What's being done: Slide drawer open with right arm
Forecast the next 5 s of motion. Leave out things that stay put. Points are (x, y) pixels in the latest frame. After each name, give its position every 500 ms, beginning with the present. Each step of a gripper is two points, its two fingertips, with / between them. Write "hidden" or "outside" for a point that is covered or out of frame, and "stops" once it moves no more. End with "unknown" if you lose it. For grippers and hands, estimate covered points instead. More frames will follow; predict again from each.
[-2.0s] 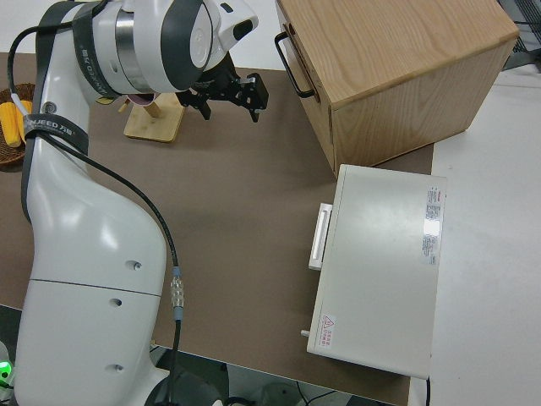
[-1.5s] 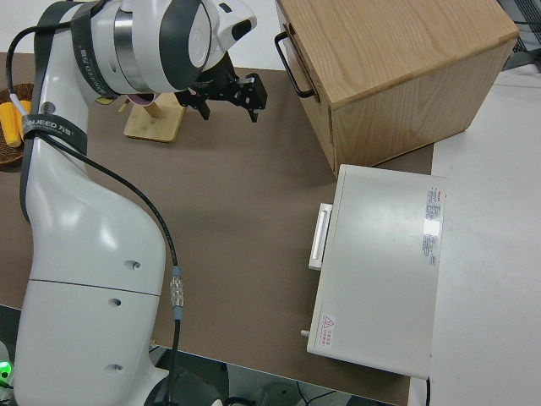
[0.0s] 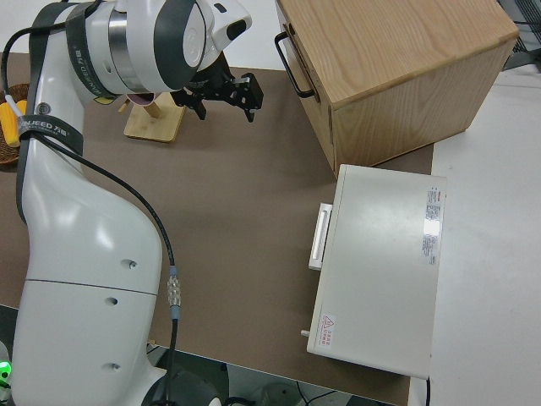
black two-finger gripper: (202, 118)/(251, 121) (192, 119)/(234, 118) (181, 120)/(217, 115) (184, 119)/(210, 106) (214, 112)/(222, 86) (239, 89)/(236, 57) (259, 82)/(252, 49) (275, 80)/(267, 46) (283, 76)/(276, 43) (291, 72)/(285, 40) (295, 69)/(290, 40)

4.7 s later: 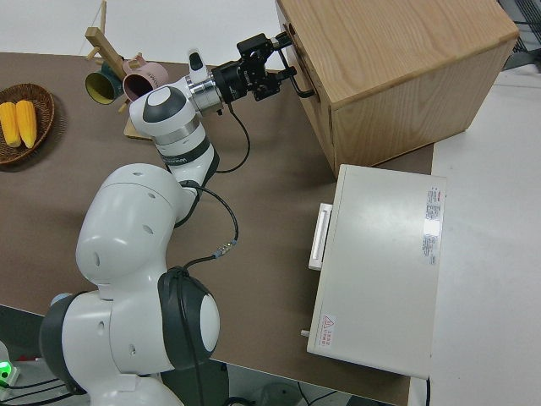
wooden drawer with black handle: (304, 64) (304, 64) (304, 64) (304, 64) (304, 64) (304, 64) (299, 67) (290, 74) (280, 80) (272, 84) (264, 87)
small green carton: hidden hidden hidden hidden hidden hidden hidden hidden (274, 102) (264, 106) (249, 112)
black two-finger gripper: (295, 70)/(289, 39) (296, 68)/(291, 42) (296, 66)/(292, 45) (297, 64)/(293, 47) (294, 66)/(290, 43) (293, 62)/(290, 48) (281, 62)/(280, 56) (261, 70)/(259, 64) (240, 78)/(237, 71) (222, 85)/(220, 78) (207, 90)/(204, 84)

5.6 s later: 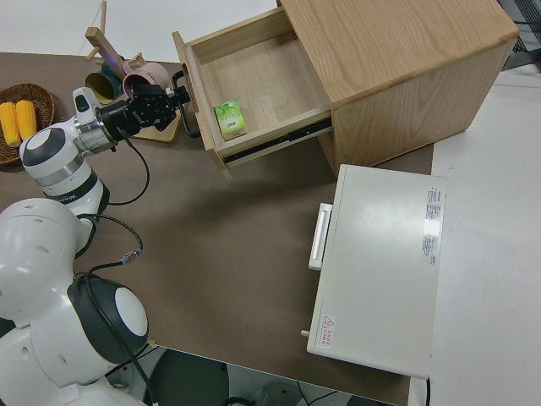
black two-finger gripper: (188, 97)/(186, 90) (187, 98)/(183, 85) (186, 99)/(180, 80) (176, 105)/(165, 83) (164, 112)/(148, 86) (153, 118)/(142, 93) (143, 123)/(147, 103) (133, 128)/(152, 113) (138, 123)/(168, 116) (151, 114)/(190, 114) (166, 109)/(212, 114)

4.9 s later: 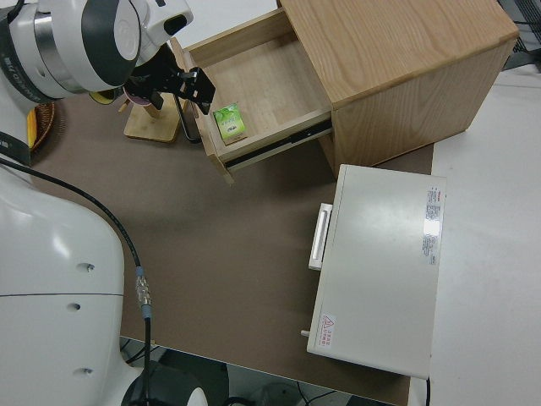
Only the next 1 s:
black two-finger gripper: (160, 107)/(206, 113) (182, 115)/(229, 118) (200, 121)/(249, 123)

